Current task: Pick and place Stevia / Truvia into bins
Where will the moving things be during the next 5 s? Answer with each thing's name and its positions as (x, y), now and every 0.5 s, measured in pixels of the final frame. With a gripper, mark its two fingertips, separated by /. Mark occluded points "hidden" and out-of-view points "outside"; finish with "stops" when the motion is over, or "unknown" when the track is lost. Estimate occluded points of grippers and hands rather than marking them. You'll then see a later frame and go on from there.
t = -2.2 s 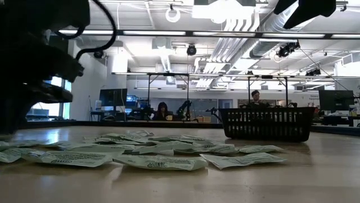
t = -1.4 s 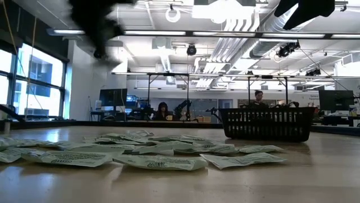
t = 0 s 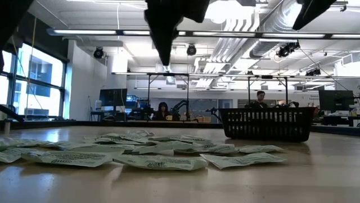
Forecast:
green sweetener packet: (259, 149) (259, 149) (259, 149) (257, 149) (255, 85) (256, 70) hidden hidden hidden hidden hidden
green sweetener packet: (27, 143) (27, 143) (27, 143) (27, 143) (27, 143) (27, 143) (27, 143) (27, 143) (59, 137) (154, 91) (220, 58)
robot's left gripper: (165, 67)/(165, 64) (81, 91)/(82, 87) (70, 85)/(66, 82) (69, 86)/(64, 85) (73, 86)/(69, 85) (73, 91)/(69, 90) (41, 113)/(28, 110) (48, 144)/(15, 147) (52, 147)/(51, 148) (151, 82)/(151, 82) (253, 80)/(254, 79)
robot's right gripper: (304, 21)/(293, 31) (280, 35)/(256, 55) (282, 115)/(251, 123) (268, 153)/(253, 149) (255, 105)/(255, 106) (266, 72)/(266, 72) (261, 90)/(262, 89) (276, 74)/(279, 72) (281, 68)/(288, 65) (279, 41)/(288, 45) (286, 31)/(294, 38)

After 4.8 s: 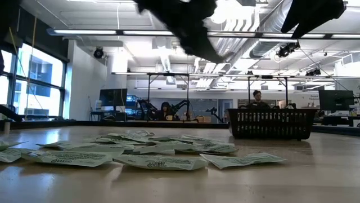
green sweetener packet: (6, 145) (6, 145) (6, 145) (6, 145) (37, 133) (76, 118) (154, 91) (245, 79) (259, 103) hidden hidden
robot's left gripper: (222, 63)/(222, 63) (240, 97)/(243, 96) (140, 71)/(134, 66) (4, 105)/outside (12, 143)/outside (30, 150)/(29, 150) (165, 82)/(165, 82) (251, 90)/(252, 90) (224, 101)/(227, 99) (149, 91)/(148, 89) (89, 77)/(90, 73)
robot's right gripper: (283, 33)/(292, 39) (290, 30)/(297, 37) (295, 30)/(297, 37) (287, 27)/(284, 38) (283, 44)/(282, 54) (258, 33)/(269, 44) (258, 9)/(270, 26) (286, 28)/(296, 39) (298, 28)/(302, 39) (314, 48)/(292, 60) (337, 95)/(274, 113)

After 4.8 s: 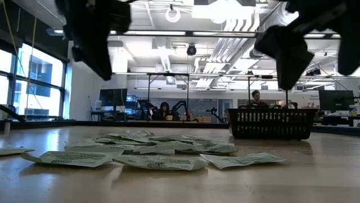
green sweetener packet: (10, 151) (10, 151) (10, 151) (10, 151) (10, 151) (10, 151) (10, 151) (10, 151) (10, 151) (10, 144) (119, 119)
green sweetener packet: (243, 160) (243, 160) (234, 161) (253, 147) (242, 83) (262, 77) hidden hidden hidden hidden hidden
green sweetener packet: (161, 162) (161, 162) (147, 165) (140, 168) stops
robot's left gripper: (108, 81)/(109, 77) (83, 77)/(83, 74) (83, 78)/(81, 77) (79, 80)/(77, 78) (78, 80)/(77, 79) (73, 82)/(72, 80) (35, 111)/(36, 107) outside/(1, 81) outside outside (111, 95)/(111, 95)
robot's right gripper: (339, 68)/(286, 87) (296, 145)/(258, 150) (265, 166)/(251, 163) (290, 187)/(284, 184) (241, 68)/(242, 69) (268, 84)/(268, 84) (267, 91)/(274, 87) (294, 87)/(292, 81) (293, 83)/(290, 76) (294, 82)/(290, 73) (307, 43)/(307, 43)

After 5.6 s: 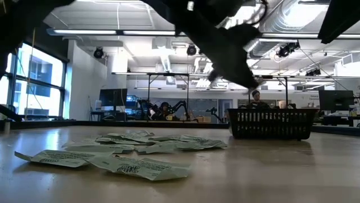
green sweetener packet: (250, 89) (255, 101) hidden hidden hidden hidden hidden hidden hidden hidden hidden
green sweetener packet: (141, 134) (141, 134) (141, 134) (141, 134) (142, 134) (149, 130) (187, 119) (259, 107) (264, 104) hidden hidden
robot's left gripper: (255, 88)/(256, 87) (256, 124)/(260, 124) (234, 93)/(243, 87) (152, 109)/(162, 109) (130, 131)/(147, 132) (142, 138)/(150, 139) (209, 79)/(209, 79) (261, 106)/(262, 106) (250, 81)/(259, 74) (196, 61)/(202, 57) (103, 62)/(104, 51)
robot's right gripper: (319, 38)/(321, 43) (319, 39)/(322, 44) (318, 40)/(321, 44) (318, 40)/(321, 44) (308, 43)/(313, 45) (309, 43)/(314, 46) (305, 44)/(308, 50) (321, 39)/(324, 49) (321, 40)/(322, 48) (316, 47)/(302, 55) (289, 17)/(258, 62)

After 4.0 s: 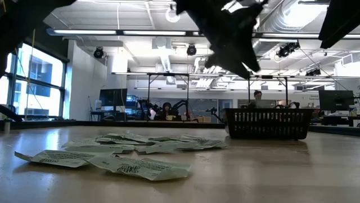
green sweetener packet: (140, 168) (140, 168) (140, 168) (140, 168) (154, 162) (216, 105) (282, 57) (294, 108) (292, 107) hidden hidden
green sweetener packet: (63, 158) (63, 158) (63, 158) (63, 158) (63, 158) (63, 158) (63, 158) (63, 158) (63, 158) (74, 151) (155, 97)
robot's left gripper: (250, 81)/(259, 74) (196, 61)/(202, 57) (103, 62)/(104, 51) (67, 82)/(66, 77) (67, 80)/(62, 75) (66, 80)/(62, 75) (66, 82)/(62, 75) (74, 113)/(67, 100) (90, 141)/(53, 135) (84, 165)/(84, 166) (181, 50)/(181, 49)
robot's right gripper: (321, 40)/(322, 48) (316, 47)/(302, 55) (289, 17)/(258, 62) (161, 119)/(172, 129) (156, 188)/(171, 172) (208, 67)/(208, 67) (290, 70)/(290, 70) (290, 111)/(291, 109) (293, 102)/(285, 96) (305, 79)/(305, 74) (308, 57)/(312, 58)

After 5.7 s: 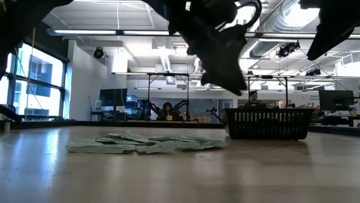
black plastic basket: (268, 123) (268, 123) (268, 123) (272, 122) (276, 123) stops
green sweetener packet: (189, 139) (189, 139) (189, 139) (198, 136) (224, 78) (301, 97) (320, 105) stops
green sweetener packet: (129, 137) (129, 137) (129, 137) (129, 137) (129, 137) (129, 137) (129, 137) (143, 127) (176, 101) (210, 75) (264, 103)
robot's left gripper: (242, 95)/(248, 90) (161, 79)/(163, 72) (108, 101)/(109, 98) (105, 105)/(104, 104) (113, 102)/(111, 101) (120, 130)/(122, 127) (115, 128)/(124, 119) (124, 140)/(136, 133) (129, 146)/(135, 149) (218, 79)/(218, 79) (267, 96)/(271, 95)
robot's right gripper: (308, 56)/(309, 60) (263, 56)/(257, 71) (208, 101)/(205, 108) (201, 141)/(202, 141) (204, 72)/(204, 73) (304, 98)/(304, 98) (285, 88)/(288, 89) (287, 88)/(290, 87) (289, 88)/(293, 86) (289, 48)/(298, 56) (312, 50)/(318, 57)

